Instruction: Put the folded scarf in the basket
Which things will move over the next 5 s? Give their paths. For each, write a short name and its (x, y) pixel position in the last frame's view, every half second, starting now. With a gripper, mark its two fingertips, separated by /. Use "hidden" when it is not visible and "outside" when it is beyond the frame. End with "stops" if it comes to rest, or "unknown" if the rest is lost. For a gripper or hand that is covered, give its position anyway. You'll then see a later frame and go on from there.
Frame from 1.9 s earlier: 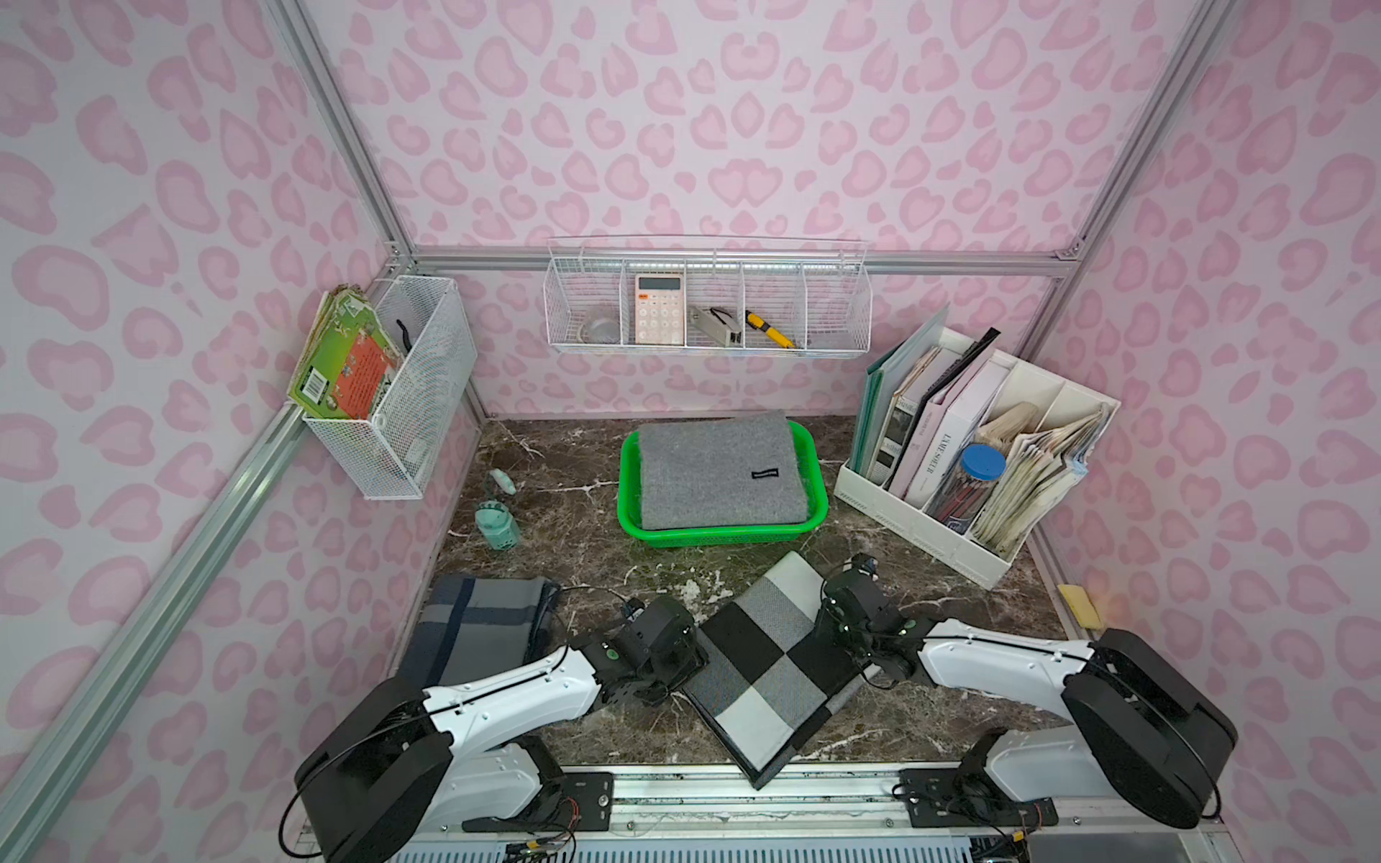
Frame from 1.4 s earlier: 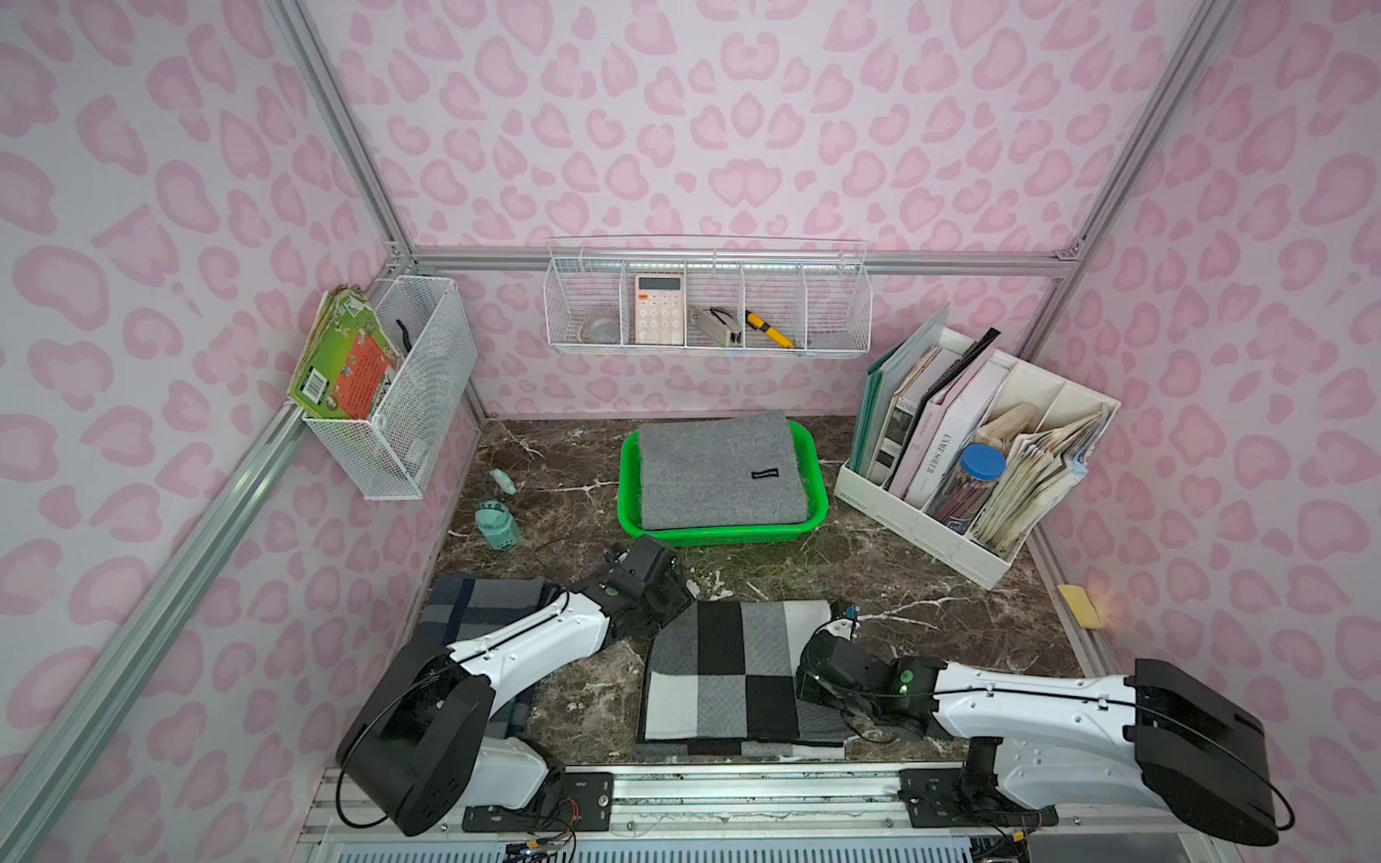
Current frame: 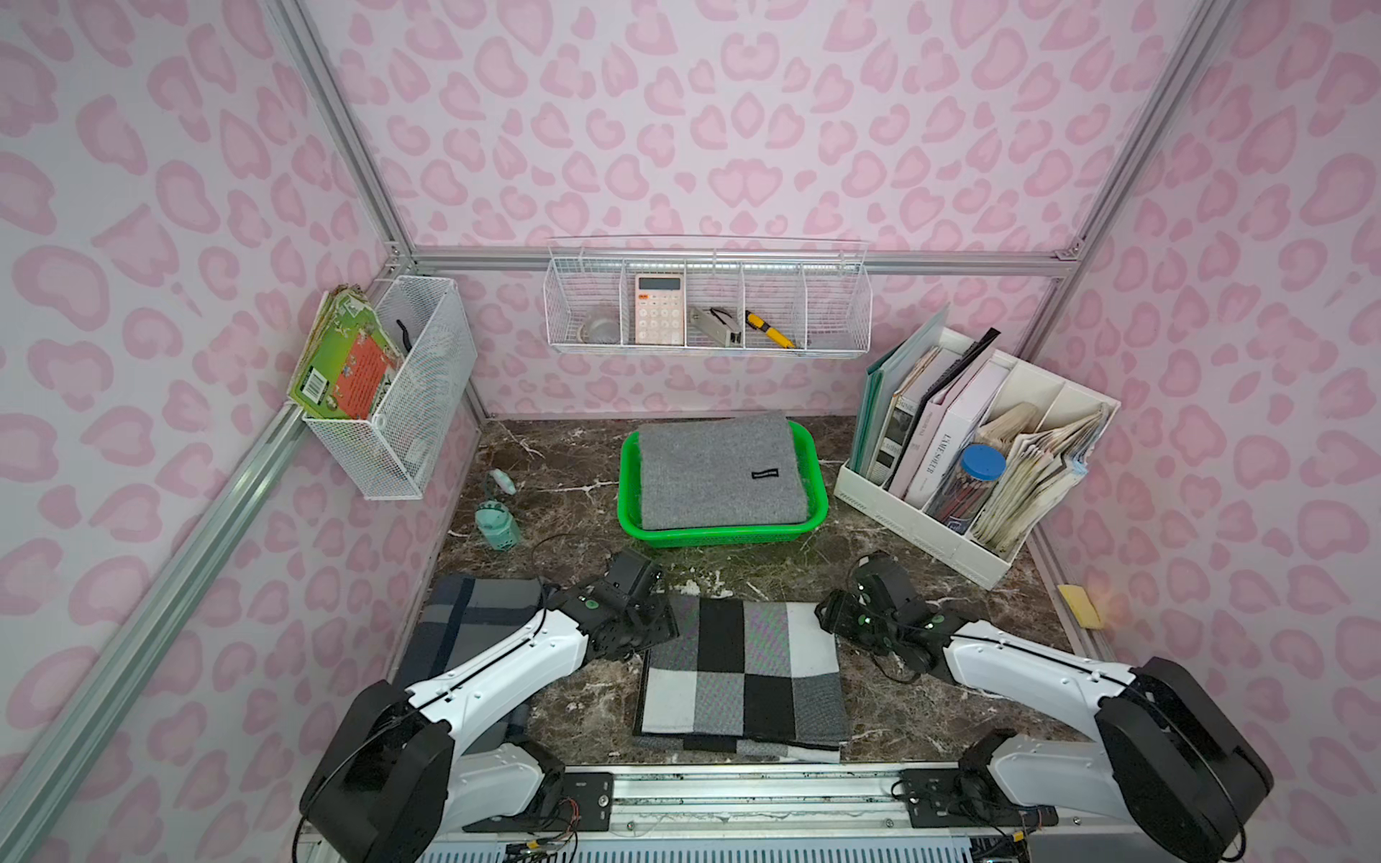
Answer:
black and white checkered scarf: (740, 675) (740, 675) (740, 675) (744, 662) (738, 626) (736, 559) (729, 480) (719, 457) (716, 460) stops
robot's left gripper: (639, 634)/(673, 620) (639, 642)/(672, 627) (671, 628)/(673, 627) (669, 620)/(672, 618) (650, 599)/(653, 598) (636, 532)/(639, 531) (635, 441)/(639, 440) (629, 417)/(632, 415) (621, 416)/(648, 401) (622, 479)/(647, 465) (574, 595)/(604, 577)
robot's right gripper: (817, 609)/(845, 623) (810, 611)/(836, 624) (811, 625)/(813, 626) (811, 605)/(814, 606) (823, 581)/(825, 582) (821, 513)/(824, 514) (813, 430)/(816, 431) (789, 403)/(792, 403) (771, 396)/(805, 398) (811, 482)/(852, 485) (849, 551)/(891, 559)

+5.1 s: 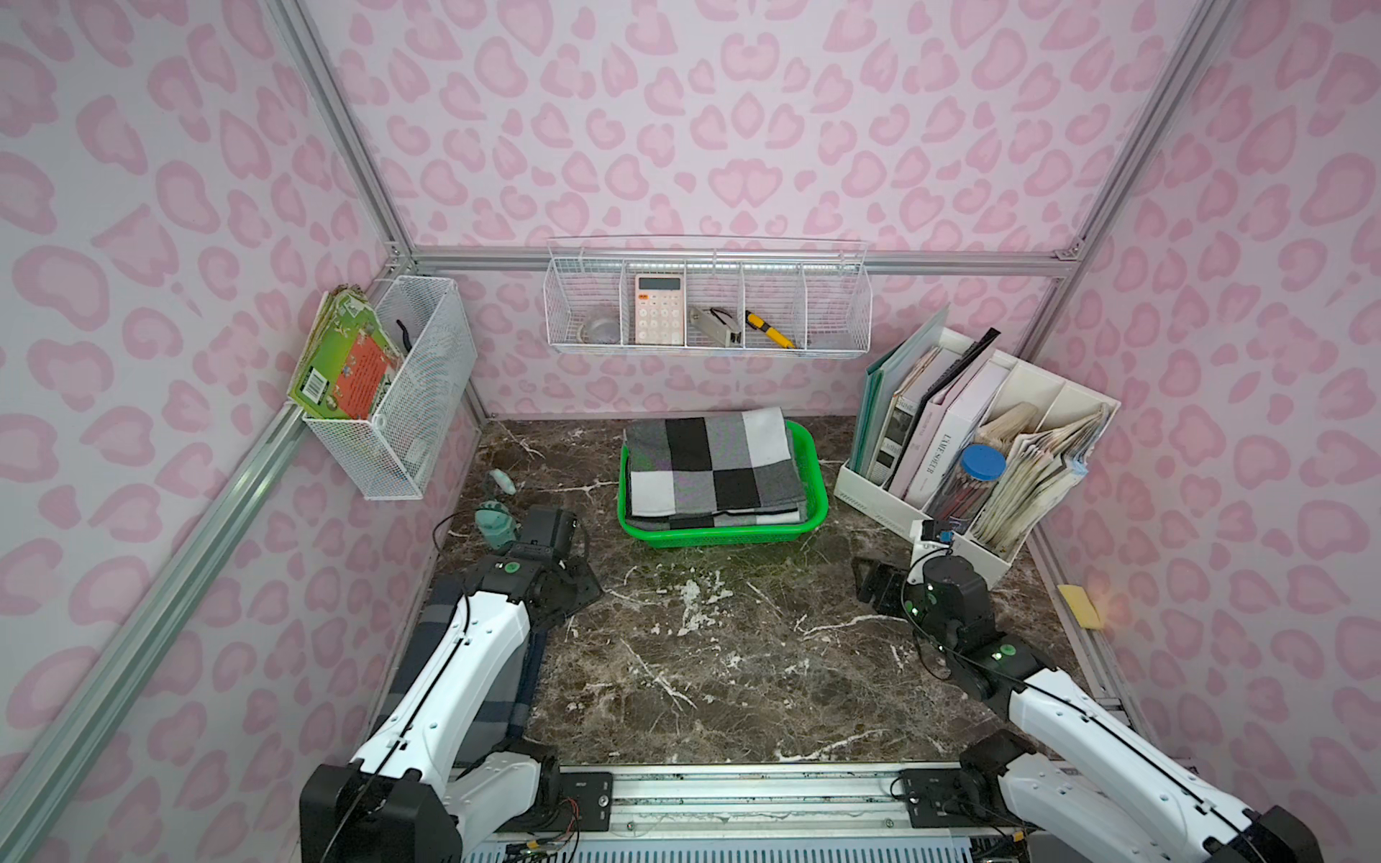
navy and grey plaid scarf: (462, 667) (462, 667) (462, 667) (462, 667) (462, 667) (462, 667) (475, 663) (508, 662) (568, 660) (606, 658) (606, 658)
robot's left gripper: (560, 604)/(590, 585) (533, 612)/(558, 589) (536, 601)/(550, 587) (567, 602)/(568, 601) (540, 599)/(561, 578) (530, 597)/(549, 579) (559, 587)/(561, 586) (606, 602)/(608, 600) (712, 639)/(739, 629) (658, 607)/(699, 590) (583, 628)/(622, 603)
robot's right gripper: (854, 560)/(894, 569) (866, 584)/(902, 594) (874, 596)/(909, 606) (873, 601)/(908, 611) (870, 602)/(906, 613) (870, 602)/(906, 613) (871, 603)/(905, 615) (874, 602)/(907, 615) (873, 603)/(904, 618) (827, 594)/(861, 604) (668, 576)/(702, 574)

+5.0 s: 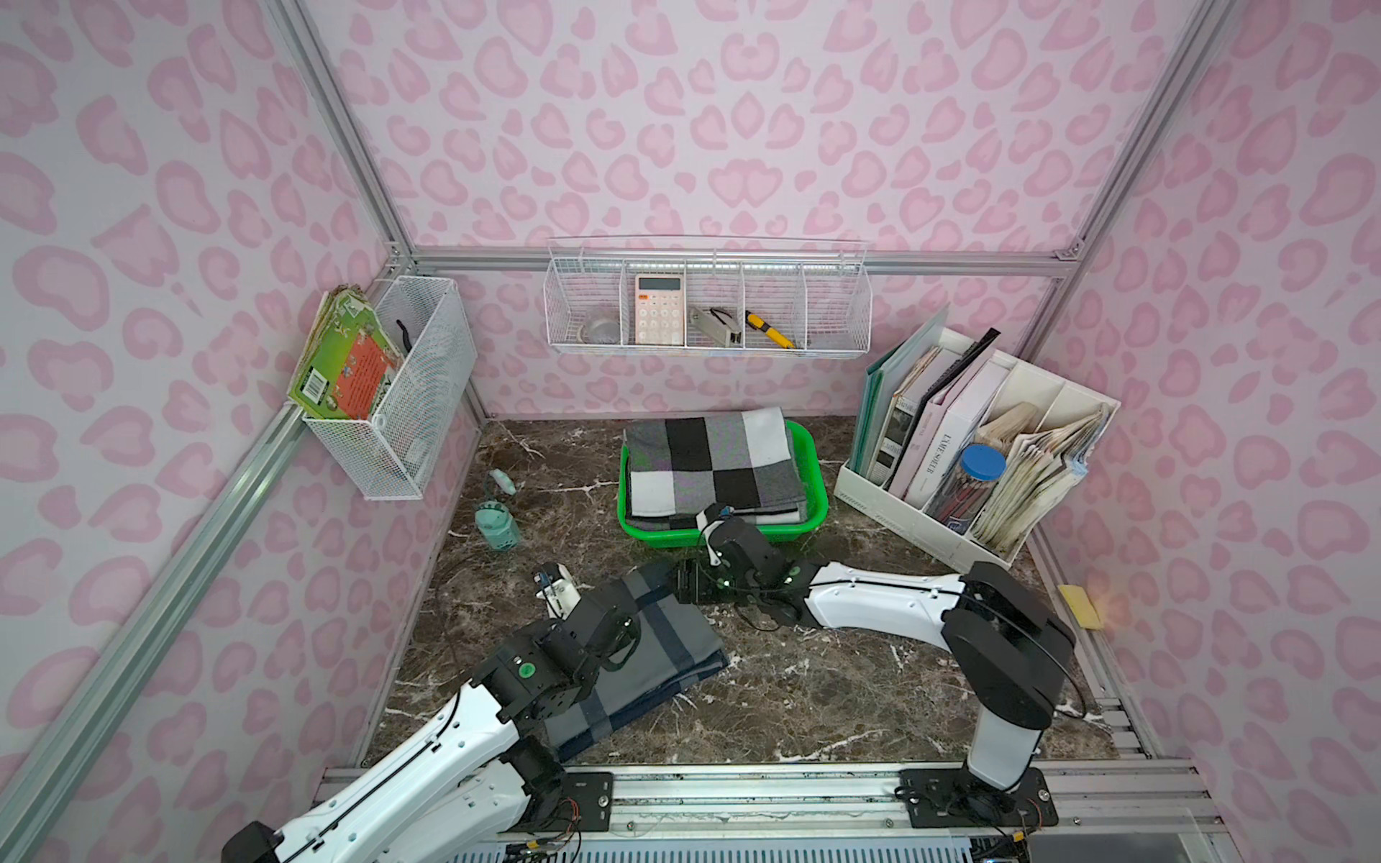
navy and grey plaid scarf: (606, 658) (606, 658) (617, 658) (698, 657) (762, 656) (762, 656) (762, 656) (765, 655) (763, 642) (763, 612) (765, 559)
robot's left gripper: (583, 628)/(622, 603) (576, 651)/(612, 622) (584, 653)/(620, 623) (613, 628)/(650, 603) (627, 629)/(664, 605) (637, 662)/(668, 640) (658, 661)/(683, 643) (691, 638)/(691, 638) (684, 623)/(687, 622) (685, 591)/(688, 590) (687, 539)/(690, 538)
robot's right gripper: (668, 576)/(702, 574) (664, 607)/(696, 604) (692, 619)/(695, 619) (816, 638)/(820, 639) (836, 616)/(867, 627) (813, 619)/(843, 629) (808, 615)/(838, 626) (824, 622)/(824, 623) (829, 613)/(832, 613) (836, 589)/(838, 589) (839, 540)/(842, 541)

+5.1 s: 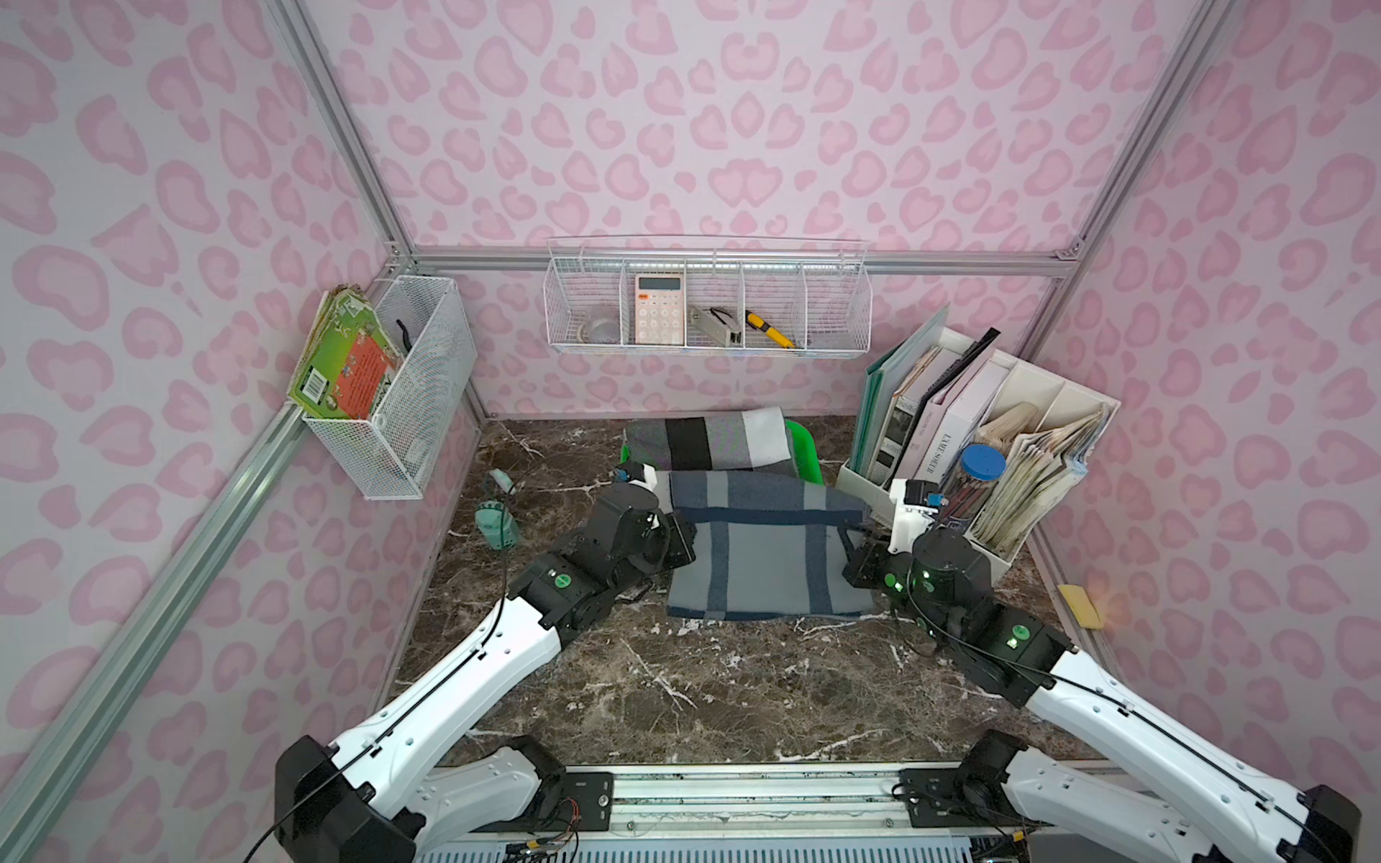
navy and grey plaid scarf: (766, 546) (734, 483) (720, 466) stops
robot's left gripper: (687, 526)/(690, 524) (653, 468)/(656, 466) (644, 437)/(647, 436) (624, 435)/(665, 413) (610, 499)/(651, 479) (562, 546)/(612, 519) (545, 556)/(599, 536) (538, 550)/(592, 536) (515, 553)/(569, 537) (501, 554)/(553, 535) (503, 549)/(554, 532)
robot's right gripper: (841, 525)/(844, 525) (810, 453)/(813, 453) (793, 419)/(796, 419) (780, 421)/(817, 420) (866, 494)/(920, 495) (930, 543)/(991, 558) (961, 542)/(1023, 567) (964, 547)/(1028, 568) (941, 548)/(1002, 560) (938, 526)/(997, 538) (922, 530)/(980, 537)

